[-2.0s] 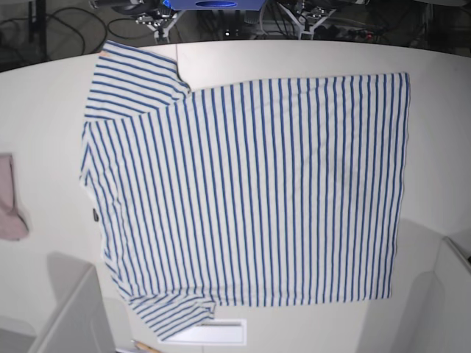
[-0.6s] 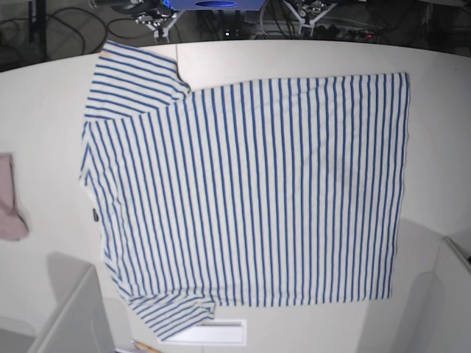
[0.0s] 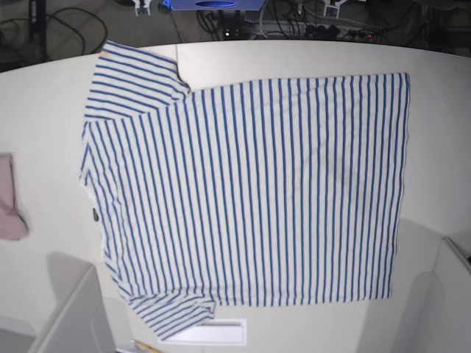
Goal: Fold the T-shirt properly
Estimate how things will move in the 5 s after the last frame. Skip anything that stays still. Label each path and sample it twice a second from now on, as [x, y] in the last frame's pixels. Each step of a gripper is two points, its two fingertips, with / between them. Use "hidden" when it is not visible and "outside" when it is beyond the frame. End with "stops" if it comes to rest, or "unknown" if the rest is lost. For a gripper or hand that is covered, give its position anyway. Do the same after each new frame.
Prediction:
robot's left gripper: outside outside [359, 13]/[359, 13] [373, 76]/[373, 76] [398, 86]/[397, 86] [429, 79]/[402, 86] [445, 73]/[421, 82] [444, 74]/[420, 83] [428, 67]/[405, 76] [421, 63]/[402, 77] [416, 68]/[397, 82]
robot's right gripper: outside outside [68, 23]/[68, 22] [73, 100]/[73, 100] [85, 129]/[70, 119] [72, 111]/[61, 102] [88, 93]/[77, 86] [111, 93]/[99, 89] [106, 87]/[106, 87] stops

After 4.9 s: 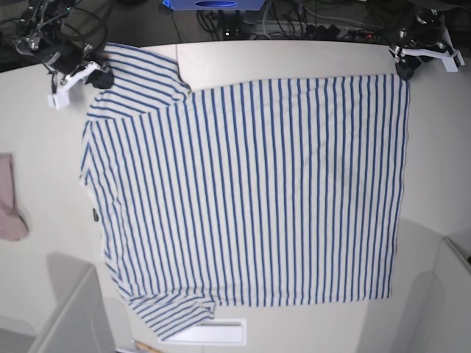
blue and white striped T-shirt: [240, 190] [240, 190] [240, 190] [241, 187] [244, 182] [244, 183] [244, 191] [247, 196] [247, 201] [249, 206] [249, 211]
robot's left gripper: [420, 62]/[401, 77] [410, 81]/[391, 95] [401, 87]/[392, 93] [400, 86]/[399, 87] [406, 73]/[405, 74] [409, 98]/[408, 98] [414, 117]/[413, 117] [426, 111]/[425, 112] [419, 113]/[418, 114] [424, 119]/[423, 120] [416, 136]/[415, 137]
robot's right gripper: [107, 86]/[106, 86] [107, 86]/[106, 86] [107, 86]/[106, 86] [102, 86]/[102, 85] [96, 81]/[95, 81] [95, 107]/[95, 107] [95, 129]/[94, 129] [97, 134]/[97, 134] [92, 148]/[91, 148] [94, 156]/[94, 156] [102, 181]/[101, 181]

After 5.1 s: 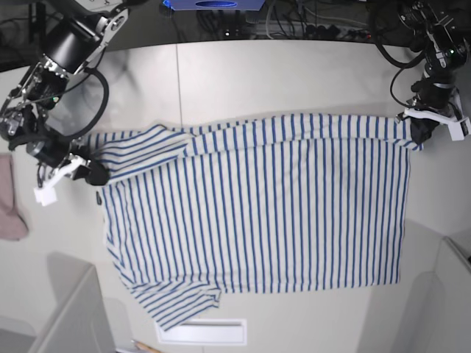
robot's left gripper: [415, 139]/[413, 140] [420, 153]/[419, 154] [414, 167]/[412, 168] [410, 172]/[409, 173] [408, 179]/[407, 179] [444, 184]/[423, 199] [431, 119]/[411, 131] [423, 110]/[404, 122] [415, 123]/[398, 137] [413, 130]/[399, 145] [406, 138]/[398, 147]
robot's right gripper: [102, 185]/[102, 185] [112, 207]/[112, 207] [119, 222]/[118, 222] [120, 233]/[120, 233] [120, 228]/[118, 226] [85, 215]/[80, 206] [87, 160]/[83, 150] [95, 167]/[93, 152] [92, 171]/[90, 156] stops

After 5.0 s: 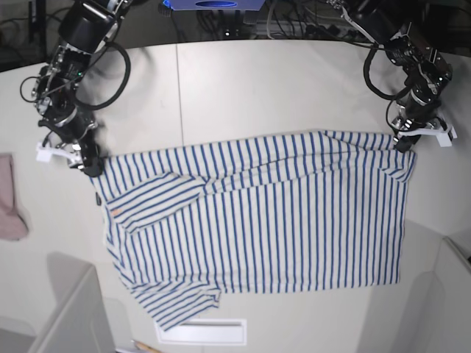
blue and white striped T-shirt: [248, 221] [248, 220] [248, 218] [251, 209] [253, 200] [255, 188] [255, 171] [255, 153] [258, 137] [259, 134] [260, 133]
robot's left gripper: [406, 138]/[398, 147] [401, 139]/[400, 140] [401, 136]/[400, 137] [428, 190]/[427, 191] [427, 149]/[426, 150] [415, 99]/[414, 99] [422, 92]/[421, 92] [423, 71]/[422, 72] [436, 61]/[434, 62] [432, 59]/[431, 60] [440, 46]/[430, 51]
robot's right gripper: [92, 171]/[90, 156] [91, 167]/[90, 157] [89, 160]/[89, 158] [67, 210]/[66, 208] [77, 179]/[76, 177] [92, 120]/[91, 119] [81, 108]/[81, 106] [79, 88]/[78, 86] [82, 71]/[82, 70] [85, 69]/[85, 67] [85, 66]/[84, 62]

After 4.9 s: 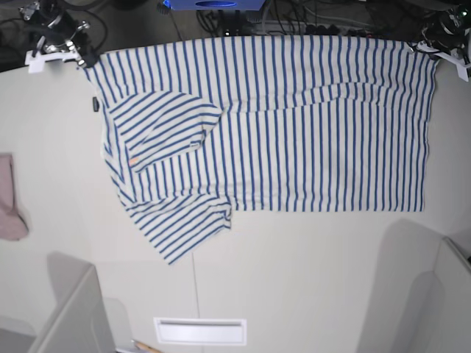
robot's left gripper: [432, 54]/[430, 55] outside/[459, 56] [450, 105]/[450, 105] [433, 114]/[433, 114] [455, 103]/[454, 103] [455, 106]/[455, 106] [451, 133]/[451, 133] outside/[452, 184] [446, 195]/[419, 212] [425, 203]/[398, 219] [417, 204]/[410, 207]
robot's right gripper: [85, 66]/[85, 65] [61, 84]/[57, 76] [83, 185]/[76, 178] [110, 239]/[99, 227] [143, 236]/[128, 227] [145, 231]/[137, 228] [144, 229]/[144, 228] stops

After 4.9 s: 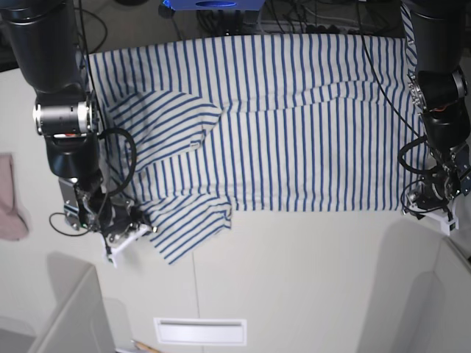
blue and white striped T-shirt: [260, 132] [260, 134] [262, 140] [264, 147] [267, 153] [268, 147] [270, 142] [272, 136] [272, 124] [272, 120] [273, 117]
robot's left gripper: [420, 203]/[408, 209] [414, 212]/[413, 213] [419, 228]/[418, 229] [430, 236]/[428, 236] [429, 229]/[428, 230] [439, 212]/[437, 212] [445, 214]/[443, 215] [451, 204]/[450, 205] [448, 181]/[446, 181] [454, 163]/[452, 163] [452, 148]/[450, 148]
robot's right gripper: [144, 228]/[143, 228] [143, 230]/[143, 230] [144, 248]/[143, 248] [139, 252]/[138, 252] [131, 248]/[131, 248] [135, 241]/[134, 240] [124, 232]/[124, 232] [111, 212]/[111, 212] [109, 189]/[109, 189] [109, 164]/[108, 164] [118, 133]/[118, 133]

